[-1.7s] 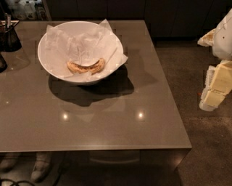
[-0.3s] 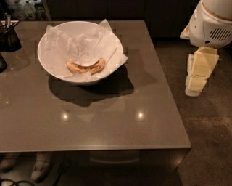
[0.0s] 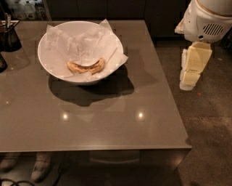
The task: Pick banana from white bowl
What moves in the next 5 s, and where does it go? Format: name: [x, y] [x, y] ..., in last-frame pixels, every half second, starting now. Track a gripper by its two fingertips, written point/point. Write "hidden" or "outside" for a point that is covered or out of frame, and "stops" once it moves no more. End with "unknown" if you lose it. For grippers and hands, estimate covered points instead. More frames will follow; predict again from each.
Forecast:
robot gripper: [186, 88]/[176, 31] [169, 70]/[157, 15] [157, 60]/[144, 7] [145, 54]/[134, 3] [131, 50]/[122, 5] [116, 45]/[109, 6] [108, 47]/[102, 11] [104, 50]/[99, 15] [104, 52]/[99, 17] [105, 58]/[99, 24] [108, 62]/[100, 29]

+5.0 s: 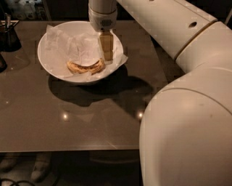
robot gripper: [108, 62]/[100, 29] [106, 64]/[96, 32] [105, 65]/[92, 35] [103, 66]/[90, 37] [101, 66]/[86, 37] [97, 68]/[84, 39] [94, 70]/[82, 43] [90, 70]/[81, 47] [87, 70]/[80, 50] [87, 72]/[82, 52] [91, 77]/[87, 56]

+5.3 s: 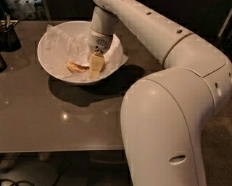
robot gripper: [93, 79]/[90, 59] [96, 79]/[91, 59] [100, 79]/[94, 59] [102, 76]/[95, 55] [102, 71]/[94, 49] [101, 68]/[92, 47] [100, 68]/[90, 48] [99, 70]/[90, 51] [99, 72]/[89, 54] [98, 74]/[89, 56] [98, 75]/[89, 58]

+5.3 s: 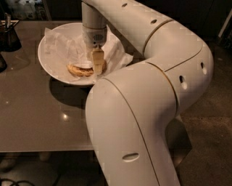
spotted ripe banana: [87, 70] [87, 70] [87, 70] [88, 70] [90, 69] [92, 68] [92, 65] [91, 63] [89, 64] [84, 66] [81, 66]
robot gripper: [98, 76]/[90, 59] [98, 77]/[90, 61] [98, 77]/[91, 63] [98, 78]/[92, 64] [99, 76]/[95, 65] [100, 75]/[96, 66] [100, 72]/[96, 63] [99, 70]/[96, 60] [98, 71]/[94, 61] [95, 74]/[90, 63] [93, 74]/[88, 63]

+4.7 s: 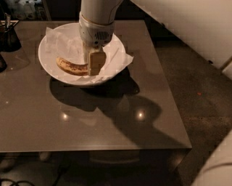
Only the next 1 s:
spotted ripe banana: [82, 67] [80, 67] [78, 71]
robot gripper: [93, 75]/[88, 64] [92, 75]/[87, 64] [89, 80]/[84, 69]

